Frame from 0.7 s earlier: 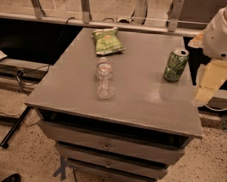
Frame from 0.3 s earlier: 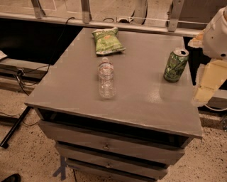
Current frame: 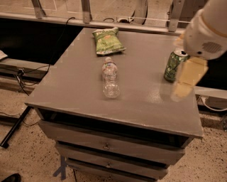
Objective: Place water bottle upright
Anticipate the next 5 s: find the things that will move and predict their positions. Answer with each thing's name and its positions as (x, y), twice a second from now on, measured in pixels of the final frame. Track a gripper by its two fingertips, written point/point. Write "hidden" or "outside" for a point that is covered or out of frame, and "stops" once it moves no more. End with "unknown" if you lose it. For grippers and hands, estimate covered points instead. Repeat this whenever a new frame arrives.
clear plastic water bottle: (111, 78) (113, 78) (111, 78) (108, 78) (108, 78) (112, 78) (114, 77) (115, 75) (117, 68) (112, 52) (110, 43)
robot gripper with yellow fingers: (175, 99)/(175, 44) (135, 88)/(147, 45) (111, 79)/(133, 47) (94, 72)/(127, 50) (90, 69)/(128, 53) (94, 72)/(135, 58) (100, 74)/(131, 64) (104, 71)/(125, 65) (105, 60)/(122, 56) (99, 44)/(114, 40) (98, 34)/(110, 28)

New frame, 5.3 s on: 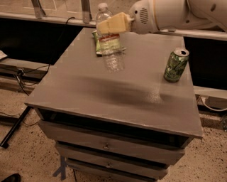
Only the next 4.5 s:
clear plastic water bottle: (110, 39) (125, 48) (139, 55) (146, 61) (150, 64) (154, 68) (157, 71) stops
robot gripper with yellow fingers: (98, 29)/(109, 23) (115, 41)/(125, 30) (130, 52)/(140, 38) (139, 59)/(148, 44) (143, 64)/(152, 48) (147, 67)/(156, 52) (151, 70)/(160, 55) (154, 75)/(165, 56) (155, 85)/(172, 54) (170, 90)/(185, 50)

